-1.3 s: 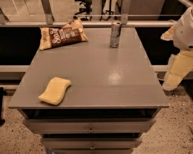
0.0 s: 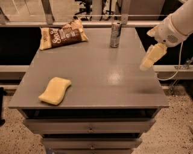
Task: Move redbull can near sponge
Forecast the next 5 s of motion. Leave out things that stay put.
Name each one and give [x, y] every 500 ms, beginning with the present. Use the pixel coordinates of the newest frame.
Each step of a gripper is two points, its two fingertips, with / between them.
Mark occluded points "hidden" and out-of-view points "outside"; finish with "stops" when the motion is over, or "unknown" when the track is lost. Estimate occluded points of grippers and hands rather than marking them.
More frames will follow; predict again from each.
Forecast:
robot gripper: [142, 69]/[148, 33] [136, 62]/[145, 31] [131, 59]/[142, 30] [124, 52]/[138, 27] [117, 46]/[133, 25] [111, 43]/[126, 24] [104, 40]/[118, 23] [105, 37]/[112, 28] [107, 35]/[112, 30] [109, 34]/[113, 28] [107, 36]/[112, 30]

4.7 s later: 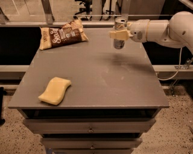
silver Red Bull can: [120, 33] [116, 38] [111, 45] [101, 60] [91, 73] [84, 75] [79, 75] [78, 75] [75, 72] [74, 71] [72, 73]
robot gripper: [109, 34]/[114, 28] [105, 38]/[110, 32] [99, 45]/[103, 39] [89, 60]/[93, 54] [79, 74]/[82, 66] [71, 77]/[74, 69] [67, 77]/[70, 69] [67, 80]/[72, 66] [67, 91]/[76, 59] [68, 93]/[75, 57] [68, 94]/[75, 58]

